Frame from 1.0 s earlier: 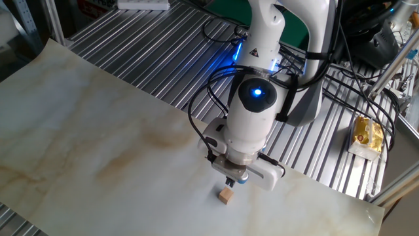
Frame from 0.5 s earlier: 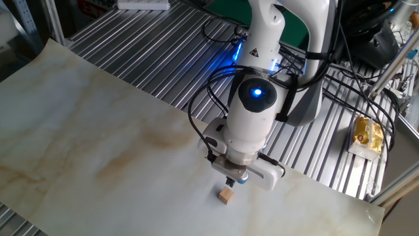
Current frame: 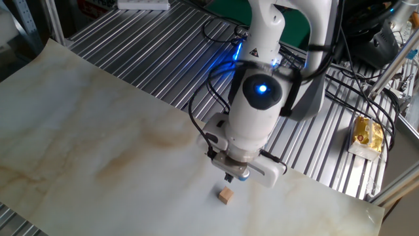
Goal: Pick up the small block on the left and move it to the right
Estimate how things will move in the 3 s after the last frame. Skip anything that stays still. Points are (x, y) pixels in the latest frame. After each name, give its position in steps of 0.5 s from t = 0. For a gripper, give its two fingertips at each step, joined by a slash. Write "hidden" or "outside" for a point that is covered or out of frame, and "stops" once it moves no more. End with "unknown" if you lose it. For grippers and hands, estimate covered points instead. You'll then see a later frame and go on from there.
gripper: (229, 181)/(229, 181) (219, 172)/(219, 172) (200, 166)/(200, 166) (183, 158)/(183, 158) (175, 156)/(175, 156) stops

